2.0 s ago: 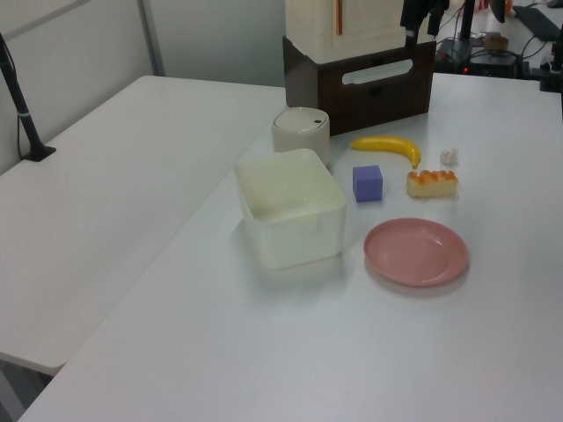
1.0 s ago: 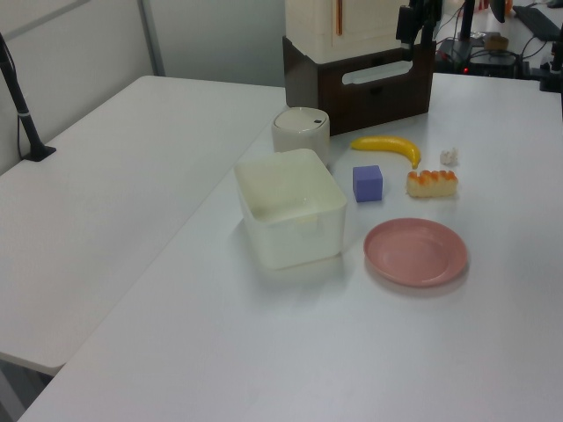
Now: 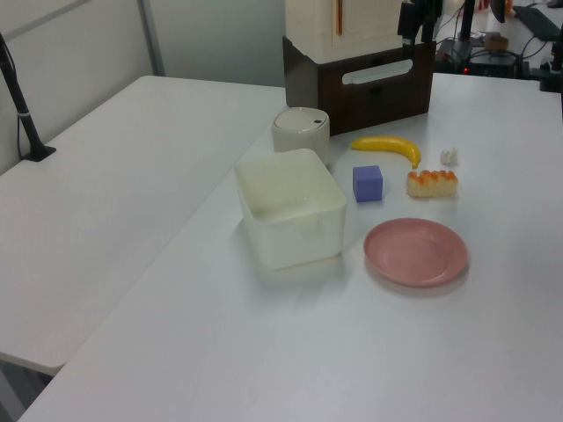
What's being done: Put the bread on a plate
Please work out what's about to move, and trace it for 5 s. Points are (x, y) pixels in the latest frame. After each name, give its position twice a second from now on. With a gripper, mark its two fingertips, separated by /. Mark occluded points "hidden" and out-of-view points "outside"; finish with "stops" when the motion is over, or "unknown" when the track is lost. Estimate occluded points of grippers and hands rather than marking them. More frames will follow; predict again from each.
gripper: (426, 43)/(408, 56) (427, 42)/(409, 55) (428, 42)/(409, 55) (432, 65)/(421, 84) (447, 86)/(444, 110) (441, 111)/(440, 135) (430, 145)/(434, 169) (432, 151)/(439, 175) (442, 156)/(451, 180) (437, 159)/(448, 182) (422, 169)/(432, 193)

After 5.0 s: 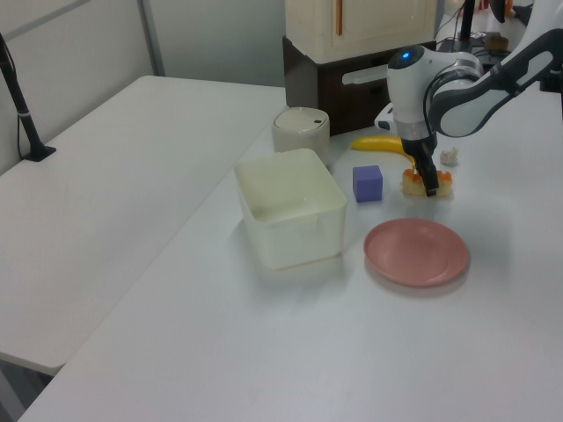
golden bread roll: (428, 183) (426, 180) (424, 162) (426, 165) (432, 195) (433, 219) (432, 248) (435, 258) stops
gripper: (422, 170)/(432, 193) (424, 180)/(429, 190) (424, 167)/(425, 173) (425, 164)/(427, 167) (433, 202)/(436, 206) (432, 208)/(437, 214) (423, 195)/(440, 216) (419, 190)/(438, 214) (406, 127)/(412, 150) (422, 47)/(415, 67) (461, 12)/(449, 27)

